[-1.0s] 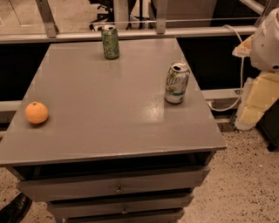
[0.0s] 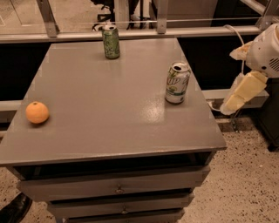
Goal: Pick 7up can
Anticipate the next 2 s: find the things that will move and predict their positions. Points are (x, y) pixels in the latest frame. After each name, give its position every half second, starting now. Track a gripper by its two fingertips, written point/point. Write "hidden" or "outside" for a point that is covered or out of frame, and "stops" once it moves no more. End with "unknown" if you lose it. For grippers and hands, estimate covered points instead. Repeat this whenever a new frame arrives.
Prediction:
robot gripper: (224, 111)/(231, 55) (204, 108)/(214, 60) (185, 106)/(198, 64) (172, 102)/(184, 67) (163, 89)/(173, 71)

